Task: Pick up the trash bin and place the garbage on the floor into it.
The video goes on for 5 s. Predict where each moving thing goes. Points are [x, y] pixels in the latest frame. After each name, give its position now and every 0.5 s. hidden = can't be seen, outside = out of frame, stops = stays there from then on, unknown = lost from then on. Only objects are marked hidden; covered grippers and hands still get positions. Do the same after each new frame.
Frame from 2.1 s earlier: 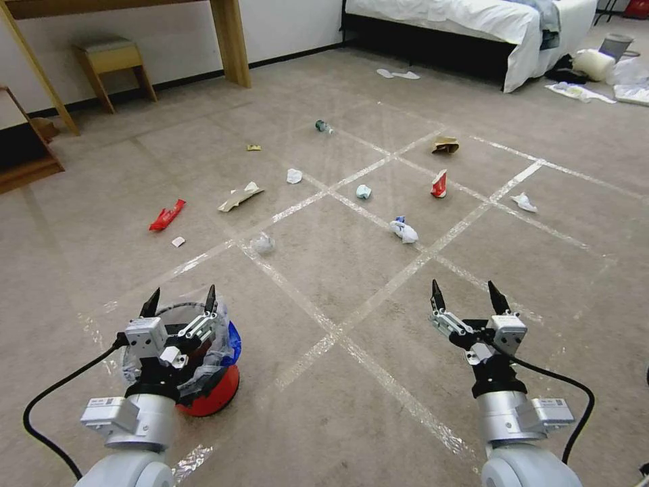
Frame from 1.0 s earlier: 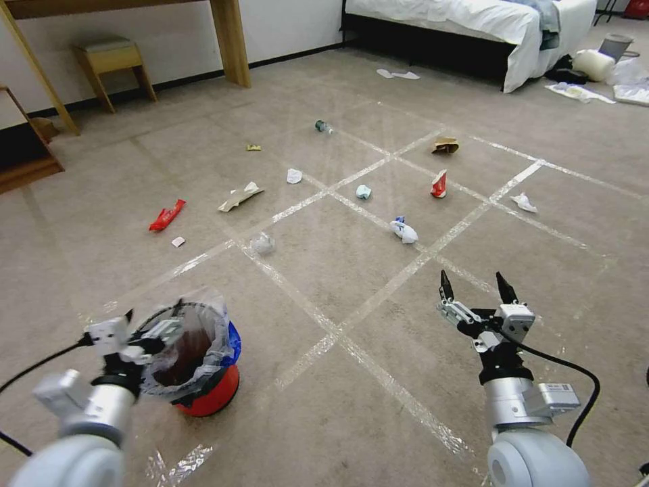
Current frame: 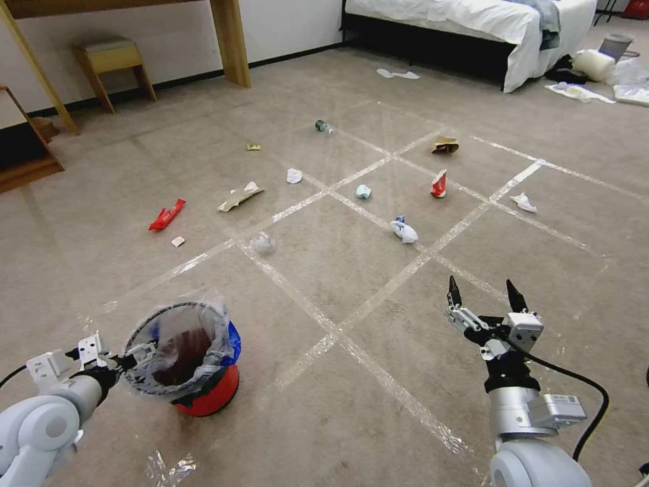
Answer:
red trash bin with plastic liner: [184, 357] [184, 357] [184, 357] [186, 358] [193, 358] [203, 358] [214, 357] [213, 355] stops
white and blue plastic wrapper: [404, 230] [404, 230] [404, 230] [404, 230] [404, 230] [404, 230] [404, 230] [407, 242] [410, 254] [413, 266] [418, 282]
light blue crumpled face mask: [363, 192] [363, 192] [363, 192] [363, 192] [363, 192] [363, 192] [363, 192] [364, 201] [366, 209] [367, 218] [369, 230]
crushed red and white paper cup: [439, 185] [439, 185] [439, 185] [439, 185] [439, 185] [439, 185] [439, 185] [443, 193] [447, 202] [450, 210] [455, 222]
robot's left gripper: [134, 353] [134, 357] [137, 359] [140, 360] [141, 352] [156, 352] stops

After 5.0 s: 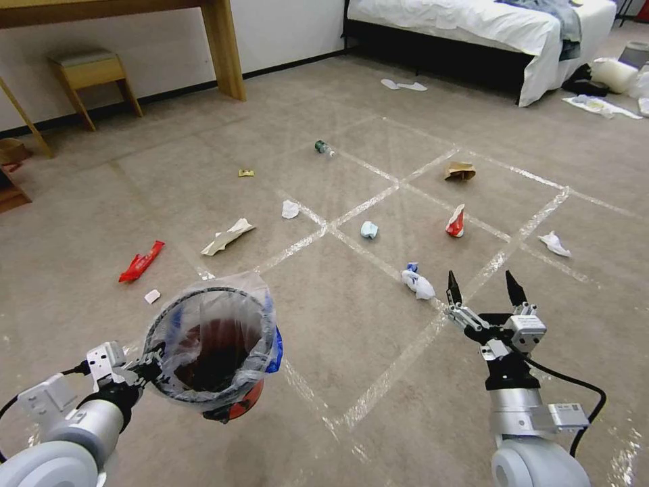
white and blue plastic wrapper: [418, 282] [424, 303] [430, 322] [437, 346] [442, 363] stops
light blue crumpled face mask: [369, 230] [371, 245] [374, 258] [378, 274] [379, 286] stops
crushed red and white paper cup: [455, 222] [461, 236] [468, 250] [477, 265] [483, 276] stops
robot's right gripper: [484, 282] [483, 284] [484, 283] [483, 282] [483, 282] [488, 281] [502, 297] [476, 366] [456, 367] [450, 369] [452, 373]

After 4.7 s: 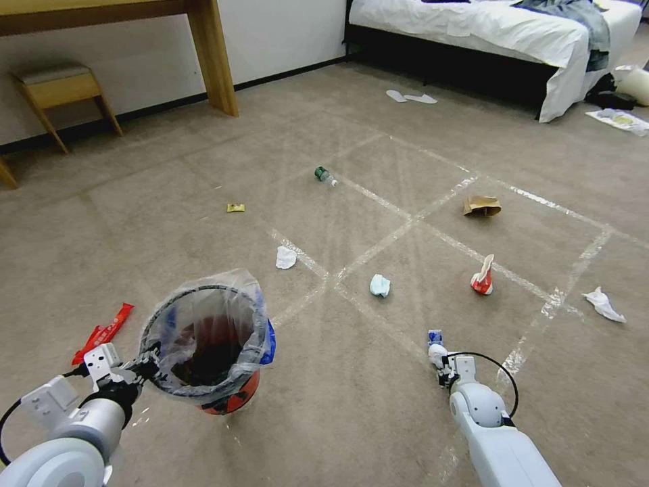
red trash bin with plastic liner: [206, 347] [206, 350] [212, 347] [217, 337] [213, 333] [209, 332] [206, 333] [206, 335] [205, 337] stops
white and blue plastic wrapper: [441, 358] [443, 360] [444, 299] [323, 206] [243, 257] [207, 284] [214, 349] [214, 365] [212, 366] [209, 368] [207, 370]
robot's left gripper: [153, 350] [153, 353] [158, 347] [163, 337] [160, 334] [156, 334] [155, 335] [153, 336] [151, 338] [147, 339] [145, 341]
robot's right gripper: [451, 370] [452, 374] [452, 313] [341, 243] [262, 288] [246, 308] [245, 312] [256, 270] [369, 195] [497, 214] [514, 252]

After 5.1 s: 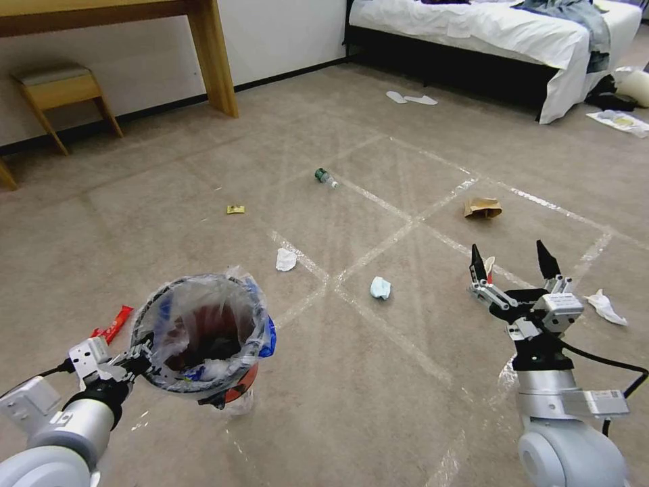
red trash bin with plastic liner: [202, 340] [203, 341] [202, 342] [202, 342] [197, 344] [187, 345] [184, 339] [180, 339] [178, 341] stops
white and blue plastic wrapper: [207, 370] [208, 372] [207, 373] [207, 373] [202, 374] [193, 375] [191, 370] [188, 370] [186, 373] stops
light blue crumpled face mask: [380, 288] [385, 313] [388, 331] [394, 360] [398, 377] [399, 385] stops
crushed red and white paper cup: [484, 278] [496, 302] [504, 321] hidden hidden hidden [529, 371] stops
robot's left gripper: [145, 341] [146, 343] [145, 344] [145, 344] [141, 345] [130, 347] [128, 343] [123, 345] [120, 347] stops
robot's right gripper: [512, 254] [506, 258] [504, 260] [503, 262] [502, 264] [503, 260] [465, 274] [415, 345] [402, 378] [396, 384] [404, 386]

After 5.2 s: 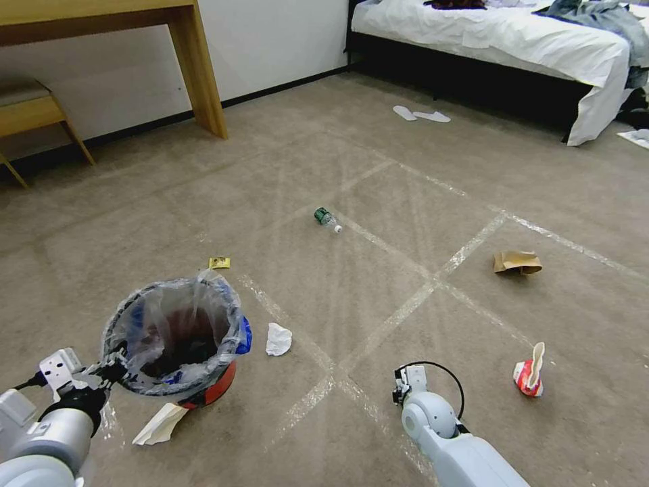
red trash bin with plastic liner: [175, 342] [177, 345] [190, 341] [200, 336] [201, 334] [200, 332] [198, 331] [197, 334] stops
white and blue plastic wrapper: [185, 374] [187, 376] [196, 372] [206, 366] [207, 364] [206, 362] [204, 362] [202, 364] stops
light blue crumpled face mask: [404, 384] [412, 369] [375, 257] [275, 245] [240, 265] [220, 293] [207, 319] [216, 339] [223, 355] stops
robot's left gripper: [119, 350] [121, 352] [133, 346] [145, 338] [146, 334] [146, 332] [145, 333] [144, 335] stops
robot's right gripper: [405, 387] [410, 376] [379, 260] [278, 243] [212, 303] [202, 321] [217, 321] [227, 330] [225, 331] [220, 323] [214, 269]

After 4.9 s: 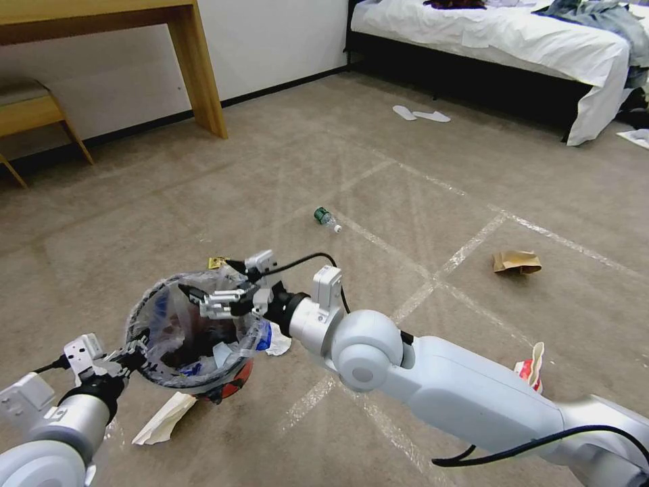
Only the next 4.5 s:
robot's right gripper: [216, 278] [222, 229] [348, 167] [501, 160] [535, 238] [594, 328] [562, 395] [556, 385] [537, 380] [528, 382]

